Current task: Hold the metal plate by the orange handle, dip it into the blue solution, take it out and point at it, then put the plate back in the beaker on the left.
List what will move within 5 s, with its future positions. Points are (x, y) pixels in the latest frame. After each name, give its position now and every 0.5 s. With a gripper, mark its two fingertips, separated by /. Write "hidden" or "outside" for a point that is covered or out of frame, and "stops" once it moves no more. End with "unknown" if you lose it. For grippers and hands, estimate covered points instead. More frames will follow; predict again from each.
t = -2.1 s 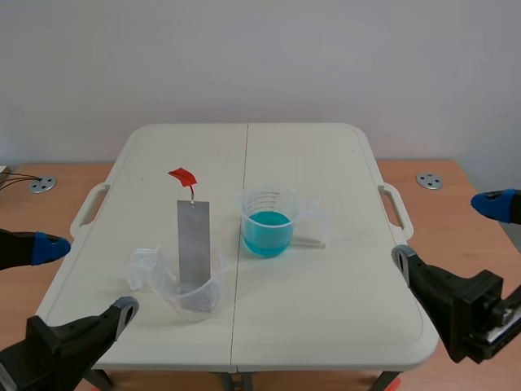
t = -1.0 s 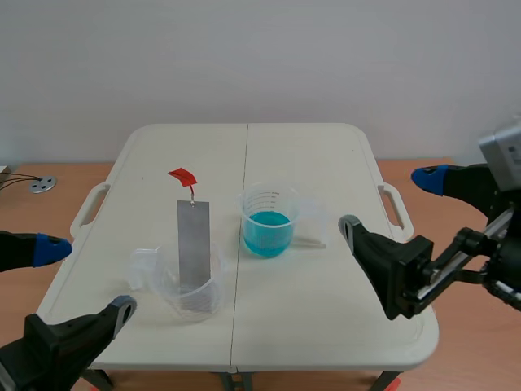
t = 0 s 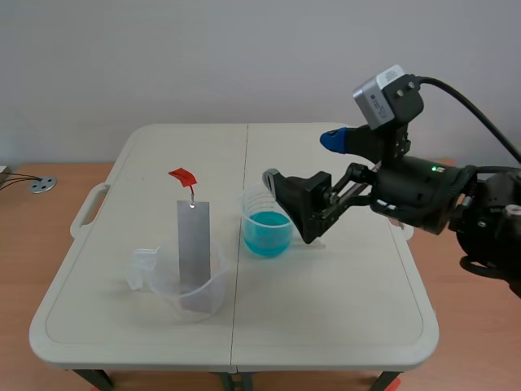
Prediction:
metal plate with orange handle: (194, 249) (194, 249) (194, 249) (194, 249) (194, 249) (191, 251) (187, 248) (182, 236) (172, 236) (181, 213) (194, 182)
robot's right gripper: (276, 174)/(328, 143) (216, 168)/(266, 139) (174, 179)/(224, 150) (156, 192)/(195, 164) (159, 195)/(190, 173) (166, 192)/(183, 181) (174, 187)/(175, 186) (165, 177)/(167, 176) (149, 181)/(151, 180) (150, 150)/(151, 149) (145, 124)/(146, 122)

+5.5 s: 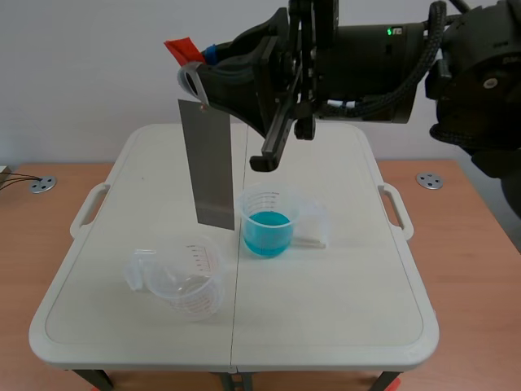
metal plate with orange handle: (208, 152) (236, 116) (266, 96) (277, 106) (265, 119) (262, 120) (263, 120) (263, 118) (260, 114) (265, 128) (257, 164)
robot's left gripper: outside outside (23, 258)/(23, 258) (137, 214)/(137, 214) (194, 198)/(194, 198) (217, 184)/(217, 184) (225, 182)/(225, 182) (191, 164)/(191, 164) (36, 177)/(36, 177) outside outside
robot's right gripper: (196, 72)/(197, 71) (231, 19)/(233, 18) (260, 11)/(261, 10) (262, 46)/(263, 45) (256, 49)/(257, 48) (256, 49)/(257, 48) (256, 49)/(257, 48) (256, 49)/(257, 48) (254, 42)/(255, 41) (261, 59)/(262, 58) (250, 103)/(251, 101)

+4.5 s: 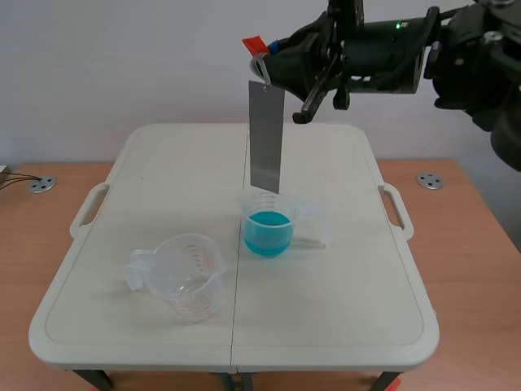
metal plate with orange handle: (265, 128) (257, 164) (264, 179) (270, 195) (271, 198) (271, 198) (271, 198) (271, 198) (271, 198) (271, 179) (270, 159)
robot's right gripper: (261, 59)/(262, 58) (250, 103)/(251, 101) (253, 140)/(254, 139) (262, 156)/(263, 155) (262, 157)/(263, 156) (263, 158)/(263, 157) (263, 158)/(263, 157) (263, 158)/(263, 157) (262, 157)/(263, 156) (265, 146)/(265, 145) (260, 114)/(260, 113)

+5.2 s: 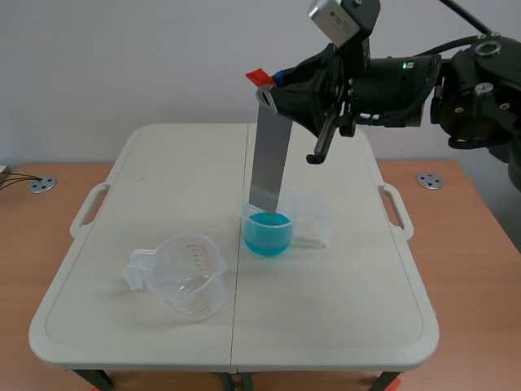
metal plate with orange handle: (270, 152) (269, 134) (264, 127) (264, 127) (265, 126) (266, 127) (267, 129) (267, 129) (266, 128) (251, 115) (213, 122)
robot's left gripper: outside outside outside (124, 200)/(124, 200) (198, 192)/(198, 192) (223, 184)/(223, 184) (223, 185)/(223, 185) (196, 170)/(196, 170) outside outside outside
robot's right gripper: (266, 90)/(267, 89) (263, 66)/(264, 65) (255, 56)/(256, 55) (255, 57)/(256, 56) (255, 57)/(256, 55) (256, 58)/(257, 57) (257, 61)/(257, 60) (257, 61)/(258, 60) (257, 61)/(257, 60) (242, 41)/(242, 39) (195, 37)/(196, 36)

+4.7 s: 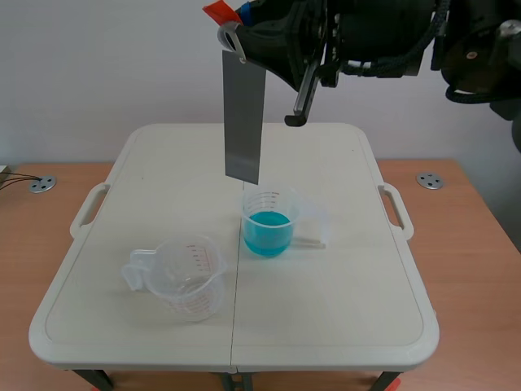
metal plate with orange handle: (243, 108) (194, 132) (145, 161) (144, 173) (149, 184) (164, 205) (174, 223) (177, 237) (177, 249) (179, 257) (186, 254)
robot's right gripper: (230, 28)/(231, 26) (170, 51)/(171, 49) (107, 86)/(108, 84) (102, 102)/(103, 100) (111, 108)/(111, 106) (130, 144)/(131, 143) (150, 170)/(151, 169) (153, 201)/(154, 200) (155, 211)/(156, 210) (150, 215)/(155, 208) (130, 234)/(165, 178)

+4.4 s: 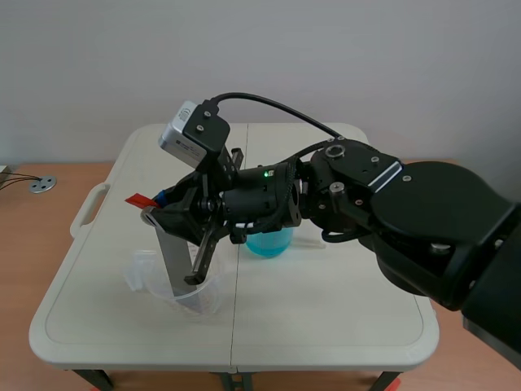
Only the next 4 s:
metal plate with orange handle: (177, 258) (185, 254) (192, 251) (196, 248) stops
robot's left gripper: outside outside outside outside outside outside outside/(63, 255) (4, 201)/(86, 243) (4, 202)/(86, 244)
robot's right gripper: (151, 212)/(152, 210) (135, 229)/(163, 183) (148, 198)/(190, 146) (214, 152)/(257, 103) (291, 192)/(339, 141) (346, 223)/(396, 168) (390, 249)/(442, 193) (400, 260)/(456, 207) (400, 259)/(457, 207)

